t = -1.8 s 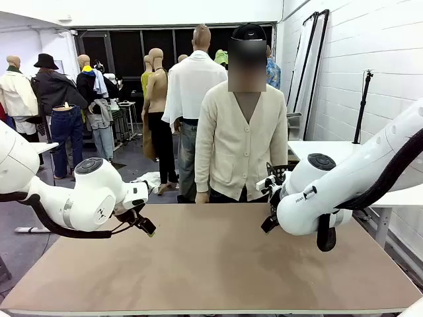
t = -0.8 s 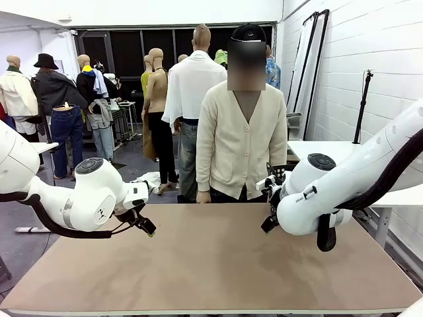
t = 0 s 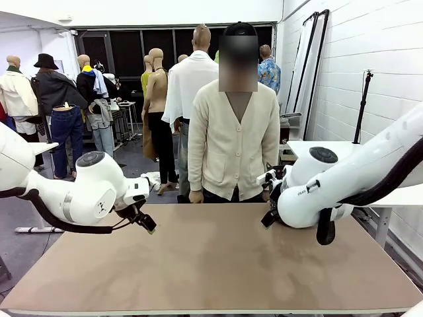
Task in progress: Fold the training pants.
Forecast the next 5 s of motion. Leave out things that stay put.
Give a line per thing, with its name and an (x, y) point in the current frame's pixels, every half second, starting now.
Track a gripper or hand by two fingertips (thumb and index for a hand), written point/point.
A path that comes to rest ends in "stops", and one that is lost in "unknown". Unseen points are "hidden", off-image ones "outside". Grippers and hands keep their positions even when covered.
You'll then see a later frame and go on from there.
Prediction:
gray training pants: hidden (297, 194) (297, 194) (297, 194) (297, 194) (297, 194) (297, 188) (295, 167) (289, 127) (275, 111) (247, 129)
hand on the left: (202, 203)/(199, 209) (202, 204)/(198, 210) (202, 204)/(198, 211) (213, 200)/(210, 207) (250, 193)/(250, 198) (298, 185)/(305, 186) (294, 167)/(300, 168) (291, 156)/(297, 158) outside outside outside
robot's left gripper: (152, 233)/(135, 222) (151, 210)/(134, 200) (150, 194)/(132, 184) (148, 185)/(130, 175) stops
robot's right gripper: (283, 216)/(265, 227) (287, 192)/(270, 203) (291, 179)/(273, 190) (295, 175)/(277, 185) stops

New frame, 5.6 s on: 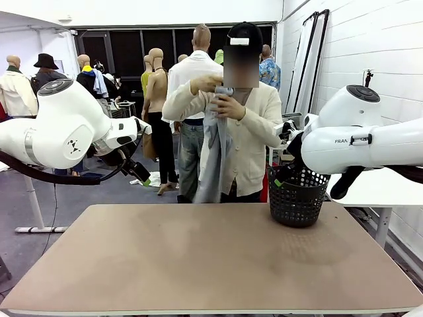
gray training pants: (214, 152) (219, 156) (219, 160) (216, 165) (221, 176) (222, 185) (212, 161) (207, 129) (206, 116) (211, 131) (215, 143)
hand on the left: (219, 86)/(224, 84) (208, 103)/(212, 105) (205, 112)/(206, 119) (208, 120)/(206, 131) (203, 143)/(203, 152) (198, 159)/(199, 165) (185, 104)/(185, 116) (174, 47)/(171, 60) (174, 10)/(166, 30) (166, 50)/(161, 61) (186, 68)/(189, 70)
hand on the right: (217, 95)/(211, 101) (225, 100)/(219, 101) (232, 106)/(227, 105) (239, 119)/(235, 121) (247, 143)/(244, 149) (247, 161)/(244, 168) (254, 98)/(252, 108) (258, 42)/(258, 53) (259, 28)/(262, 41) (252, 53)/(248, 66) (239, 73)/(232, 80)

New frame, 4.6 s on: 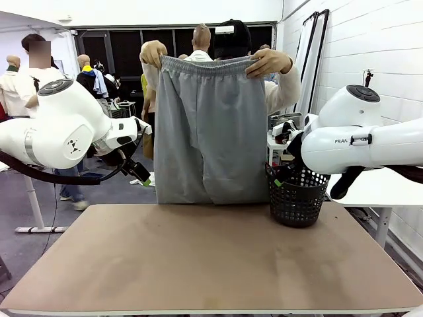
gray training pants: (211, 134) (215, 145) (219, 150) (219, 149) (213, 141) (208, 140) (208, 138) (211, 139) (220, 143) (220, 145) (208, 147)
hand on the left: (164, 57)/(161, 67) (191, 70)/(196, 71) (206, 88)/(212, 88) (209, 89)/(213, 89) (196, 74)/(202, 73) (206, 70)/(212, 69) (213, 64)/(211, 72) (214, 67)/(212, 78) (204, 71)/(201, 85) (197, 81)/(194, 90) (201, 81)/(198, 90)
hand on the right: (251, 57)/(245, 71) (236, 77)/(229, 82) (223, 89)/(216, 95) (225, 88)/(218, 93) (237, 80)/(231, 85) (232, 80)/(227, 82) (227, 82)/(221, 86) (234, 79)/(228, 82) (237, 81)/(231, 86) (239, 85)/(232, 90) (233, 86)/(226, 88)

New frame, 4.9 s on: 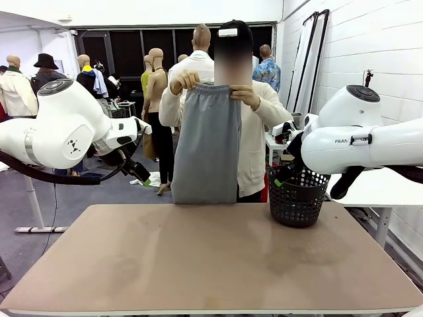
gray training pants: (208, 146) (211, 152) (210, 150) (208, 149) (203, 143) (205, 139) (210, 141) (214, 140) stops
hand on the left: (198, 79)/(195, 88) (213, 92)/(211, 100) (212, 91)/(209, 99) (210, 89)/(207, 98) (212, 76)/(208, 86) (221, 69)/(215, 82) (227, 74)/(223, 87) (230, 72)/(227, 85) (229, 71)/(226, 84) (228, 77)/(222, 87) (229, 84)/(220, 91)
hand on the right: (236, 85)/(229, 87) (221, 89)/(213, 90) (224, 89)/(217, 93) (227, 90)/(221, 96) (253, 145)/(255, 152) outside outside outside outside outside outside
robot's left gripper: (147, 183)/(129, 173) (147, 183)/(129, 173) (147, 183)/(129, 173) (147, 183)/(129, 173) (147, 183)/(129, 173) (147, 183)/(129, 173) (147, 183)/(129, 173) (147, 183)/(129, 173) (144, 185)/(129, 171) (145, 182)/(138, 164) (146, 185)/(141, 167)
robot's right gripper: (296, 173)/(278, 183) (296, 173)/(278, 183) (296, 173)/(278, 183) (296, 173)/(278, 183) (296, 173)/(278, 183) (296, 173)/(278, 183) (296, 173)/(278, 183) (296, 173)/(278, 183) (291, 170)/(276, 183) (276, 171)/(268, 187) (274, 171)/(267, 187)

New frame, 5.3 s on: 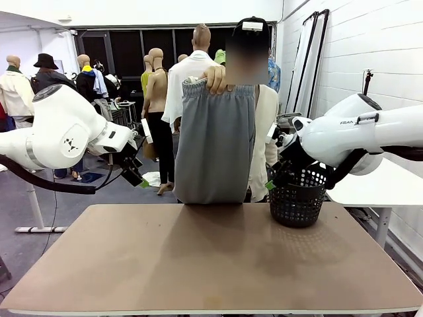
robot's left gripper: (146, 185)/(141, 166) (153, 177)/(151, 158) (161, 169)/(159, 151) (167, 167)/(163, 151) (167, 168)/(164, 151) (173, 160)/(170, 144) (177, 157)/(175, 141) (180, 147)/(177, 131) (184, 144)/(182, 127) (185, 139)/(183, 122) (186, 137)/(184, 121)
robot's right gripper: (274, 170)/(267, 186) (266, 161)/(261, 178) (262, 153)/(256, 169) (259, 151)/(253, 166) (258, 151)/(252, 165) (259, 144)/(253, 158) (253, 144)/(249, 157) (253, 139)/(249, 152) (251, 127)/(247, 142) (251, 126)/(247, 141) (251, 123)/(247, 138)

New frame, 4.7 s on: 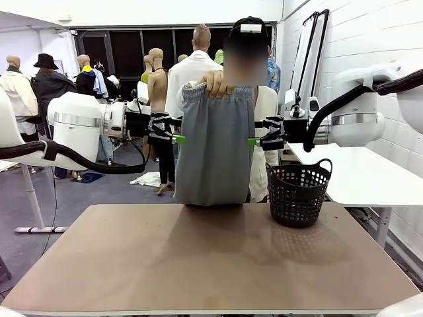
robot's left gripper: (185, 140)/(184, 123) (187, 133)/(185, 117) (191, 133)/(188, 119) (196, 126)/(192, 113) (197, 124)/(194, 111) (201, 121)/(197, 109) (204, 118)/(200, 106) (209, 117)/(206, 108) (211, 111)/(210, 108) (209, 113)/(209, 112) (208, 116)/(208, 116)
robot's right gripper: (251, 126)/(247, 141) (248, 116)/(244, 131) (242, 110)/(240, 124) (239, 110)/(237, 123) (236, 111)/(234, 123) (234, 111)/(232, 123) (235, 109)/(233, 121) (233, 110)/(232, 120) (230, 111)/(230, 114) (232, 114)/(232, 115) (230, 120)/(230, 120)

